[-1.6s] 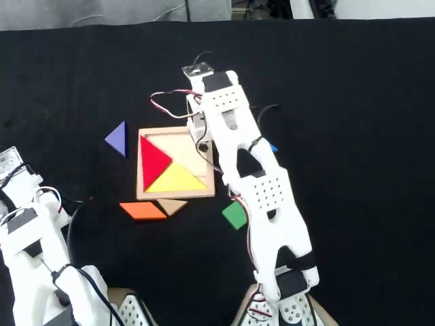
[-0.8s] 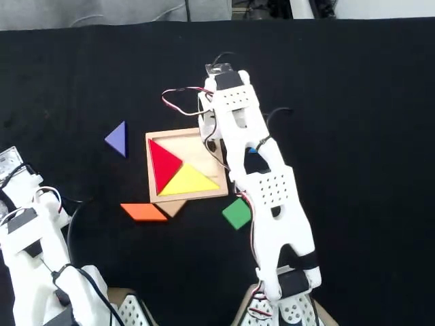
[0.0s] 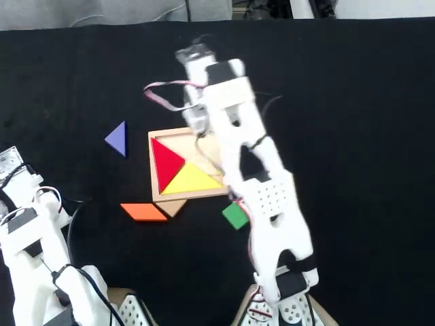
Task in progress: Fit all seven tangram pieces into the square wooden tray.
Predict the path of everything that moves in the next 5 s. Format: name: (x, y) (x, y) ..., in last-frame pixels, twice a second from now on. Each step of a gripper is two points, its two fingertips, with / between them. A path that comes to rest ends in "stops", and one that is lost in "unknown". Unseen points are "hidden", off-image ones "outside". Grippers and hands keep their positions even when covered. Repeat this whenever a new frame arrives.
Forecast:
left gripper: (39, 219)/(50, 211) (39, 219)/(50, 211) (39, 219)/(50, 211) (39, 219)/(50, 211) (39, 219)/(50, 211) (41, 217)/(53, 209) (56, 208)/(70, 203) (128, 208)/(135, 222) (134, 211)/(141, 240) (133, 209)/(136, 242) (135, 208)/(137, 240)
right gripper: (205, 134)/(213, 132) (183, 148)/(191, 144) (178, 152)/(186, 148) (196, 142)/(205, 139) (210, 128)/(218, 126) (245, 109)/(254, 107) (262, 137)/(271, 136) (266, 162)/(275, 162) (269, 162)/(279, 161) stops

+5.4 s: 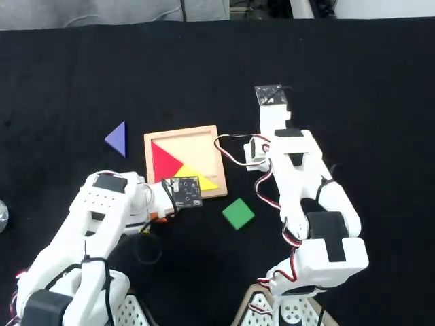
orange parallelogram: (144, 213) (144, 213) (143, 206) (141, 199) (135, 188) (121, 182) (122, 183) (119, 183) (121, 188) stops
left gripper: (141, 202)/(143, 230) (142, 202)/(144, 228) (140, 196)/(144, 218) (137, 190)/(144, 209) (128, 181)/(139, 195) (115, 175)/(128, 188) (115, 177)/(130, 189) (113, 177)/(133, 187) (114, 181)/(133, 189) (111, 180)/(128, 191) (114, 185)/(133, 199)

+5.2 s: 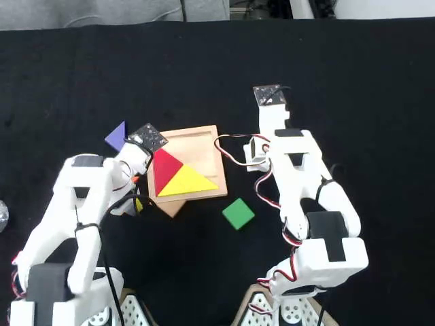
orange parallelogram: (119, 189) (116, 186) (114, 184) (111, 178) (133, 165) (192, 147) (209, 156) (212, 159) stops
left gripper: (118, 190)/(137, 204) (109, 181)/(131, 196) (107, 179)/(126, 192) (105, 174)/(120, 181) (125, 161)/(141, 165) (184, 148)/(200, 145) (200, 156)/(216, 153) (202, 159)/(219, 156) (201, 158)/(217, 156) (195, 154)/(212, 150) (200, 154)/(217, 150)
right gripper: (269, 162)/(279, 161) (269, 162)/(279, 161) (269, 162)/(279, 161) (269, 162)/(279, 161) (274, 162)/(283, 161) (293, 161)/(302, 163) (295, 161)/(305, 162) stops

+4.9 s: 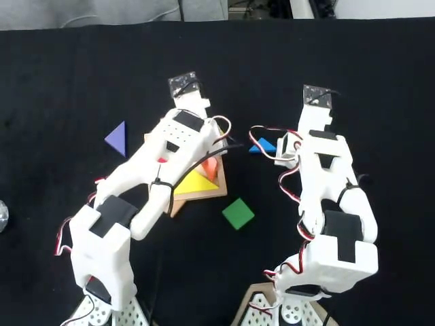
square wooden tray: (186, 164) (186, 164) (186, 164) (186, 164) (182, 165) (180, 167) (178, 168) stops
large yellow triangle: (187, 183) (187, 183) (188, 183) (188, 182) (183, 184) (179, 185) (176, 186) stops
orange parallelogram: (209, 159) (209, 160) (210, 160) (209, 158) (196, 157) (208, 159) (226, 163) (242, 167) (246, 170) stops
left gripper: (200, 153)/(216, 149) (201, 159)/(218, 156) (201, 162)/(220, 159) (200, 162)/(220, 156) (186, 162)/(207, 155) (198, 162)/(218, 159) (217, 163)/(235, 164) (230, 163)/(248, 167) (196, 158)/(221, 160) (97, 152)/(127, 145) (98, 185)/(127, 178)
right gripper: (297, 161)/(307, 163) (297, 161)/(307, 163) (297, 161)/(307, 163) (297, 161)/(307, 163) (297, 161)/(307, 163) (304, 161)/(313, 163) (313, 161)/(322, 164) (319, 161)/(328, 164) (316, 160)/(325, 163) (298, 156)/(308, 158) (268, 153)/(278, 152)

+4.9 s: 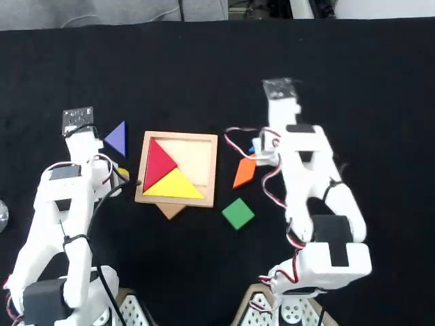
left gripper: (95, 182)/(124, 174) (107, 196)/(137, 193) (102, 202)/(133, 201) (89, 194)/(118, 187) (77, 186)/(103, 174) (67, 179)/(91, 163) stops
right gripper: (276, 156)/(285, 156) (237, 142)/(246, 139) (235, 145)/(248, 141) (245, 148)/(259, 140) (255, 152)/(269, 140) (263, 154)/(277, 139) (263, 151)/(274, 138) (261, 147)/(273, 134) (260, 149)/(273, 136) (255, 153)/(268, 140) (249, 156)/(261, 144)

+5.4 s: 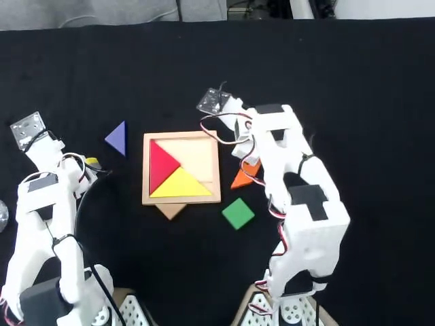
right gripper: (245, 160)/(256, 147) (247, 159)/(259, 147) (250, 159)/(261, 147) (252, 158)/(263, 147) (241, 149)/(251, 139) (245, 140)/(255, 129) (255, 141)/(266, 128) (245, 153)/(256, 140) (237, 153)/(246, 141) (217, 148)/(225, 135) (201, 143)/(207, 130)

